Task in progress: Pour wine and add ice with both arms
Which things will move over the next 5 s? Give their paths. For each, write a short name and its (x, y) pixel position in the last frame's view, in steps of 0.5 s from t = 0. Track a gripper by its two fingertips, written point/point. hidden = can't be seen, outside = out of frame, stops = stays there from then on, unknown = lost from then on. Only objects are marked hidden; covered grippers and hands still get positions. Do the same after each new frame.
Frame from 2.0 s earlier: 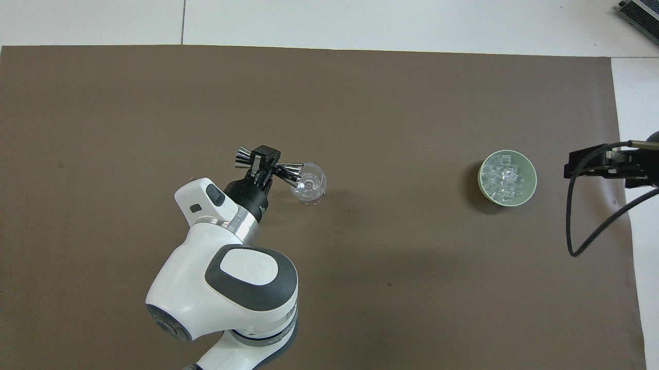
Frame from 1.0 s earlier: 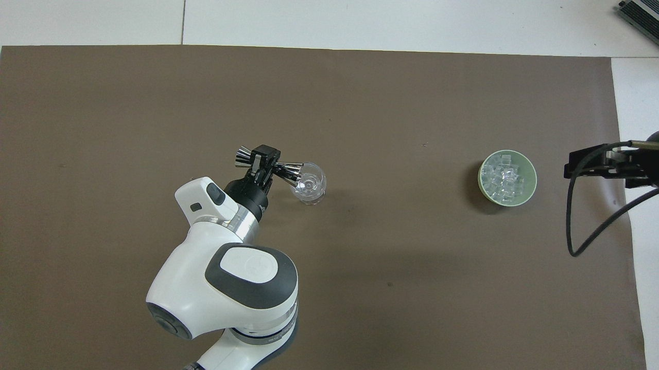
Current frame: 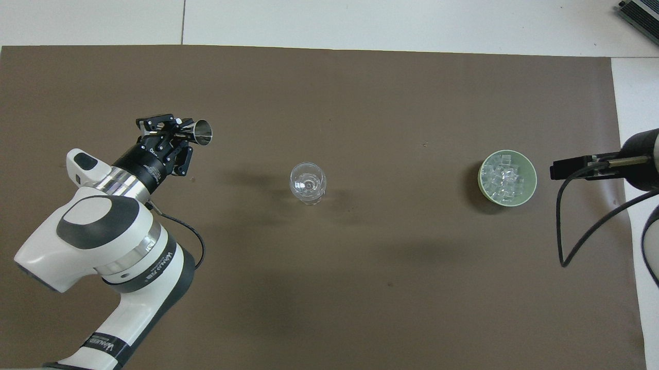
steel jigger: (192, 132) (132, 144) (103, 146) (94, 151) (89, 150) (86, 139) (88, 134) (92, 132) (98, 131) stops
robot's left gripper: (185, 116)/(187, 120) (134, 130)/(137, 133) (109, 133)/(112, 136) (100, 142)/(104, 144) (97, 141)/(101, 143) (98, 131)/(102, 132) (100, 126)/(103, 128) (101, 124)/(104, 125) (109, 123)/(113, 125) stops
robot's right gripper: (607, 169)/(554, 173) (567, 161)/(521, 169) (543, 162)/(504, 173) (529, 175)/(497, 184) (521, 175)/(497, 182) (519, 172)/(498, 178) (514, 175)/(501, 178) (512, 174)/(504, 176) (527, 161)/(518, 163) (514, 170)/(504, 171) (489, 179)/(479, 180)

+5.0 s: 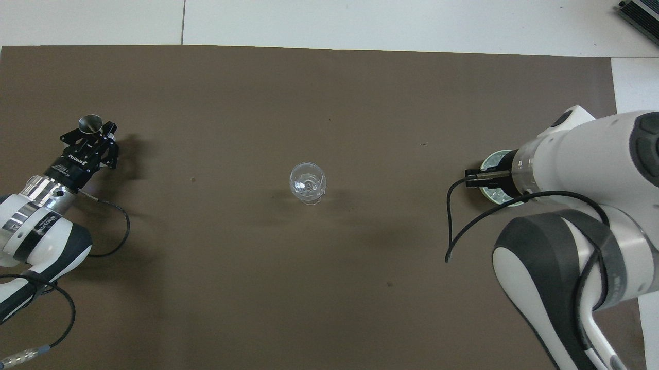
clear ice cube: hidden hidden (389, 176) (340, 173) (314, 167) (308, 167) (306, 168) (306, 169) hidden (308, 184) (308, 184)
robot's left gripper: (111, 122)/(114, 123) (113, 123)/(116, 124) (113, 123)/(116, 124) (112, 122)/(118, 125) (109, 120)/(120, 126) (106, 120)/(121, 127) (92, 120)/(114, 131) (88, 120)/(113, 132) (85, 119)/(114, 134) (81, 120)/(112, 136) (81, 125)/(113, 141)
robot's right gripper: (487, 180)/(476, 180) (440, 191)/(429, 191) (389, 185)/(378, 183) (339, 174)/(328, 172) (317, 177)/(307, 175) (313, 174)/(303, 172) (312, 174)/(302, 173) (318, 175)/(296, 172) (341, 165)/(296, 158) (380, 158)/(333, 149) (472, 161)/(418, 152)

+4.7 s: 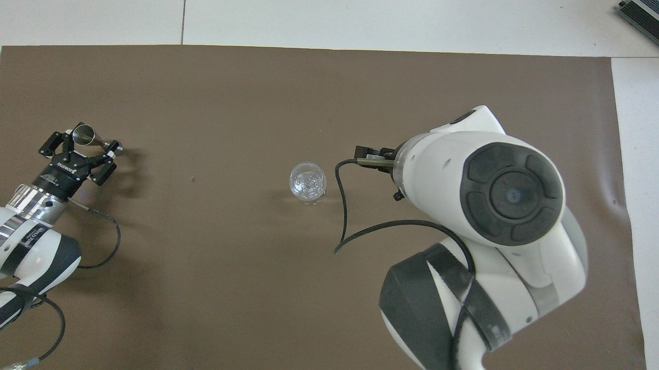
robot's left gripper: (83, 124)/(114, 140) (76, 123)/(109, 140) (61, 120)/(97, 137) (64, 109)/(105, 130) (78, 99)/(117, 129) (85, 93)/(113, 132) (94, 99)/(94, 144) (88, 120)/(58, 159) (89, 144)/(38, 171) (90, 153)/(37, 177) (102, 163)/(46, 185)
robot's right gripper: (421, 165)/(371, 156) (509, 152)/(455, 143) (570, 157)/(511, 146) (630, 173)/(567, 164) (643, 178)/(582, 169) (650, 187)/(589, 179) (645, 193)/(585, 185) (641, 194)/(580, 186) stops

